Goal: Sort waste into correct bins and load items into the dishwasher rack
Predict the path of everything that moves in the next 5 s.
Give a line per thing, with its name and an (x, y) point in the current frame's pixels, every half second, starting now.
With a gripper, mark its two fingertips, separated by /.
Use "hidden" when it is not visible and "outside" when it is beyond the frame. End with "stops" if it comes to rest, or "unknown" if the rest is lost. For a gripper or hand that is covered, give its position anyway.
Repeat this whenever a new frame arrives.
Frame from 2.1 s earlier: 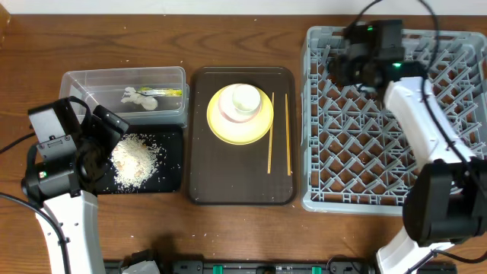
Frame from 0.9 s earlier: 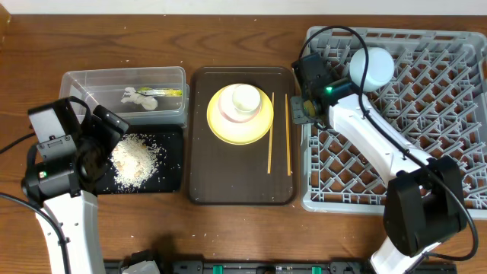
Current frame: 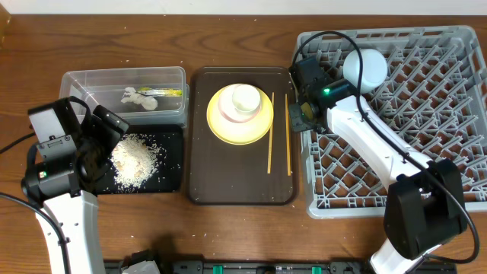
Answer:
white cup: (246, 100) (246, 100) (246, 100) hidden hidden hidden (278, 71) (315, 75) (302, 82) (290, 94) (286, 111)
robot's right gripper: (302, 119)/(307, 118) (288, 110)/(301, 106) (250, 120)/(263, 110) (234, 107)/(245, 97) (229, 109)/(235, 103) (230, 101)/(230, 101) (268, 81)/(268, 81) (315, 79)/(315, 79) (295, 86)/(295, 86) (298, 90)/(300, 89) (299, 97)/(302, 95)

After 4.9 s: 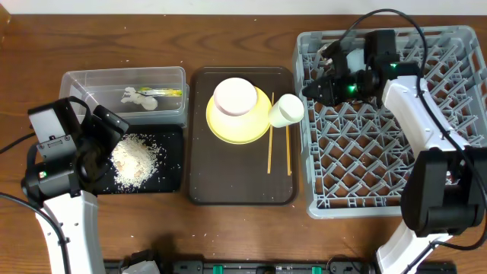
white cup: (286, 111) (285, 112) (284, 115) (283, 123) (282, 129) (282, 133) (284, 132) (285, 129) stops
robot's right gripper: (303, 93)/(306, 92) (278, 108)/(283, 105) (283, 115)/(288, 112) (279, 114)/(284, 111) (277, 123)/(282, 120) (281, 131)/(286, 129) (281, 137)/(288, 134) (277, 133)/(285, 130) (275, 129)/(282, 126) (276, 131)/(280, 129) (278, 131)/(280, 130)

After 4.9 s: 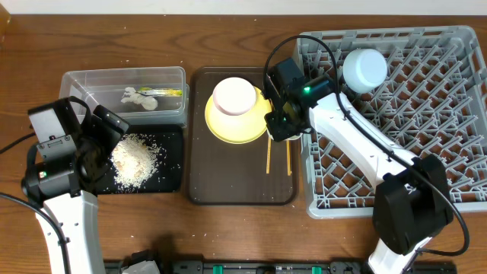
white cup: (285, 127) (285, 127) (284, 126) (286, 115) (295, 90) (302, 72) (302, 75) (311, 77) (316, 83) (320, 90) (320, 95)
robot's right gripper: (277, 131)/(280, 130) (278, 131)/(279, 131) (279, 132)/(279, 132) (272, 110)/(272, 110) (311, 73)/(311, 73) (307, 78)/(307, 78) (314, 83)/(314, 83) (320, 93)/(320, 93) (328, 100)/(334, 98) (342, 85)/(349, 83) (312, 88)/(316, 85)

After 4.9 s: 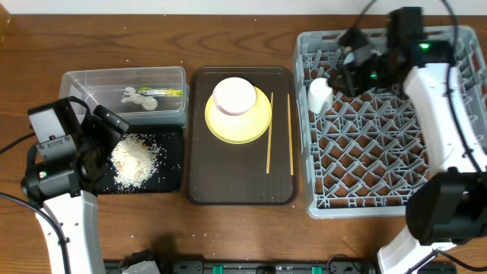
pink bowl: (234, 97) (234, 97) (234, 97) hidden hidden (235, 107) (236, 109) (236, 109) hidden (255, 107) (311, 106)
robot's right gripper: (324, 84)/(328, 82) (252, 96)/(260, 86) (221, 107)/(231, 93) (223, 118)/(232, 106) (227, 120)/(233, 111) (231, 133)/(238, 124) (226, 138)/(234, 128) (229, 136)/(232, 131) (236, 133)/(236, 133) (243, 107)/(243, 107) (320, 105)/(320, 105)

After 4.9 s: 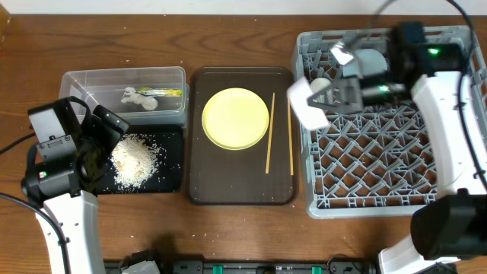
pink bowl: (307, 104) (325, 118) (337, 127) (340, 127) (336, 124) (326, 129) (324, 134) (331, 138) stops
robot's right gripper: (312, 103)/(312, 103) (331, 121)/(331, 121) (350, 127)/(350, 127) (352, 126)/(352, 126) (346, 119)/(346, 119) (329, 124)/(329, 124) (336, 129)/(336, 129) (356, 127)/(356, 130) (373, 110)/(374, 112) (342, 116)/(342, 116) (338, 152)/(338, 152)

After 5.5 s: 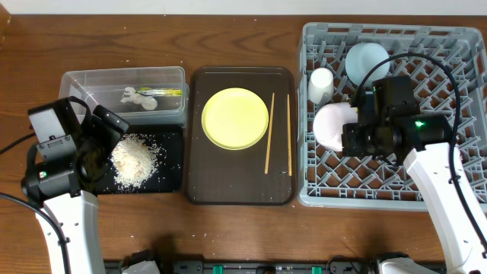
pink bowl: (335, 126) (334, 128) (337, 129) (341, 130) (347, 130) (353, 129) (353, 129) hidden hidden hidden (359, 129)
robot's right gripper: (346, 141)/(346, 141) (345, 133)/(347, 133) (334, 124)/(347, 123) (347, 150)/(347, 150) (350, 140)/(350, 140) (329, 113)/(343, 113) (301, 130)/(315, 128) (304, 141)/(306, 141) (304, 143)/(312, 142) (275, 92)/(288, 88) (259, 103)/(270, 98)

